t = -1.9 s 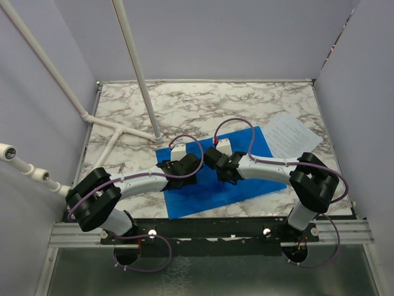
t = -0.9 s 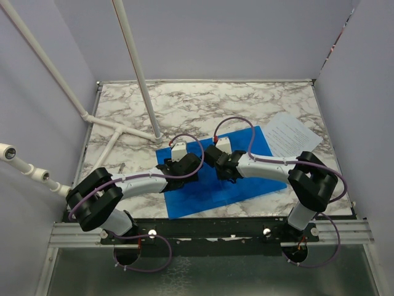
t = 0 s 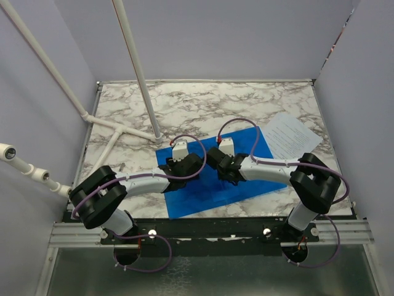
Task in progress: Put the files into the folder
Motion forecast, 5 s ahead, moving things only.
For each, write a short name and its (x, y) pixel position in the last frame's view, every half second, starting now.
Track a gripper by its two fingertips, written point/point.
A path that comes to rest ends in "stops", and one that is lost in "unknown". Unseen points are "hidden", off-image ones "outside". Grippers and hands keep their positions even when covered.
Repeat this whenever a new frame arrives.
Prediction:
blue folder: (217, 170) (218, 167) (220, 165) (221, 165) (221, 165) (222, 164) (221, 164) (221, 168) (223, 171) (220, 177) (216, 180)
robot's left gripper: (178, 176)/(192, 174) (180, 175)/(194, 172) (183, 174)/(196, 170) (183, 174)/(196, 171) (180, 180)/(193, 176) (172, 186)/(187, 182) (167, 190)/(184, 187) (165, 190)/(182, 189) (164, 185)/(183, 186) (164, 176)/(184, 177) (164, 177)/(185, 177)
robot's right gripper: (227, 175)/(227, 175) (229, 171)/(229, 171) (232, 169)/(233, 169) (237, 169)/(238, 169) (226, 165)/(231, 164) (224, 165)/(229, 164) (226, 165)/(227, 165) (225, 169)/(226, 169) (227, 175)/(227, 175) (226, 177)/(226, 177) (221, 179)/(221, 178)

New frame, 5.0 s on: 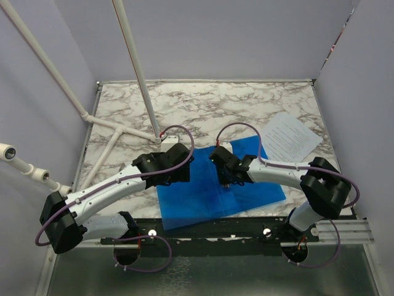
blue folder: (216, 181) (211, 176) (211, 175) (211, 175) (211, 175) (210, 176) (210, 176) (209, 175) stops
robot's left gripper: (163, 175)/(185, 175) (169, 186)/(189, 187) (171, 188)/(189, 188) (170, 187)/(187, 188) stops
robot's right gripper: (221, 179)/(221, 179) (214, 174)/(219, 173) (217, 172)/(220, 171) (218, 179)/(219, 178) (218, 179)/(219, 179) (218, 179)/(218, 179) (219, 180)/(219, 180) (219, 178)/(219, 178) (224, 175)/(225, 175) (224, 169)/(225, 169) (231, 154)/(244, 154)

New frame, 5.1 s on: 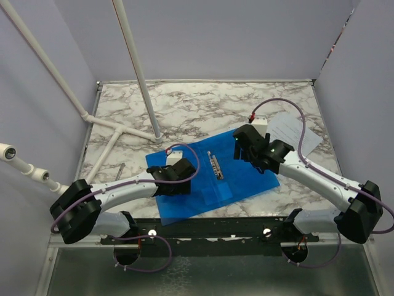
white sheet with sparse text: (284, 143) (284, 143) (284, 143) (284, 143) (284, 143) (284, 143) (284, 143) (285, 142) (287, 141) (294, 140) (304, 132)
white sheet with dense text: hidden hidden hidden hidden hidden hidden hidden hidden (287, 143) (293, 143) (302, 136)
robot's left gripper: (167, 188)/(186, 189) (192, 150)/(215, 153) (227, 136)/(248, 142) (256, 128)/(275, 134) (257, 120)/(274, 126) (256, 126)/(271, 128) (258, 127)/(273, 129) (261, 130)/(274, 132) (264, 132)/(277, 134) (266, 135)/(278, 137) (272, 131)/(282, 132)
robot's right gripper: (239, 151)/(256, 152) (260, 150)/(280, 156) (280, 148)/(297, 161) (292, 144)/(306, 160) (299, 146)/(311, 164) (297, 150)/(307, 168) (295, 148)/(303, 166) (288, 139)/(295, 155) (285, 141)/(290, 154) (289, 149)/(289, 150) (299, 140)/(299, 140)

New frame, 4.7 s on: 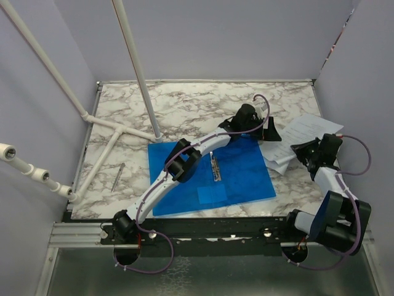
white sheet with sparse text: (298, 139) (309, 127) (301, 117) (263, 127) (215, 150) (188, 163) (176, 170) stops
white sheet with dense text: (296, 143) (306, 132) (300, 121) (262, 130) (217, 153) (190, 167) (177, 174) (175, 177) (176, 178) stops
robot's left gripper: (268, 137)/(280, 138) (273, 120)/(284, 121) (263, 103)/(275, 104) (228, 121)/(245, 123) (177, 138)/(199, 139) (155, 156)/(178, 155) (152, 169)/(174, 166) (150, 179)/(172, 173) (154, 184)/(173, 177) stops
robot's right gripper: (292, 147)/(293, 147) (302, 135)/(303, 135) (296, 123)/(296, 123) (268, 132)/(268, 133) (219, 156)/(219, 156) (194, 174)/(194, 174) (177, 179)/(179, 179) (179, 179)/(182, 180) (181, 180)/(187, 181) (180, 175)/(188, 176) (186, 174)/(193, 174)

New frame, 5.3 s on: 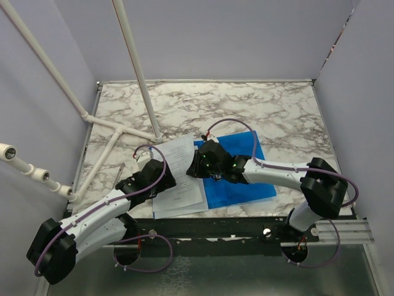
white sheet with sparse text: (175, 173) (172, 171) (170, 170) (170, 167) (183, 161) (214, 155) (237, 158) (245, 157) (240, 154) (236, 154) (233, 155)
robot's left gripper: (155, 186)/(174, 179) (157, 186)/(175, 179) (159, 186)/(176, 180) (159, 186)/(177, 179) (161, 175)/(180, 169) (162, 171)/(182, 167) (163, 175)/(184, 172) (168, 175)/(188, 173) (171, 176)/(191, 174) stops
robot's right gripper: (187, 172)/(191, 173) (182, 174)/(184, 174) (179, 172)/(182, 172) (179, 169)/(179, 169) (188, 161)/(189, 161) (227, 153)/(227, 153) (250, 160)/(250, 160) (251, 155)/(251, 155) (245, 149)/(246, 149) (243, 150)/(243, 150) (240, 151)/(240, 151)

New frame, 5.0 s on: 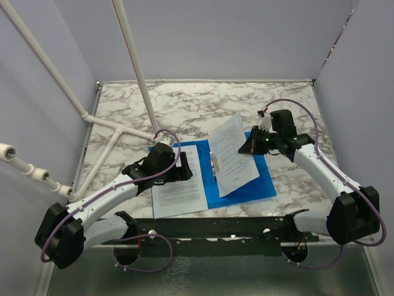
white sheet with sparse text: (233, 155) (235, 157) (238, 158) (240, 161) stops
robot's left gripper: (172, 175)/(192, 174) (172, 175)/(192, 174) (172, 176)/(191, 174) (172, 176)/(191, 174) (172, 176)/(191, 174) (167, 174)/(187, 172) (154, 172)/(174, 166) (150, 180)/(170, 173) (152, 181)/(172, 174) (154, 180)/(173, 172) (155, 179)/(174, 172)
robot's right gripper: (240, 151)/(240, 151) (241, 156)/(241, 156) (241, 157)/(248, 158) (246, 156)/(259, 158) (250, 154)/(263, 155) (256, 147)/(270, 149) (229, 151)/(241, 150) (199, 163)/(211, 161) (192, 167)/(205, 165) (191, 170)/(203, 168) (186, 170)/(198, 168)

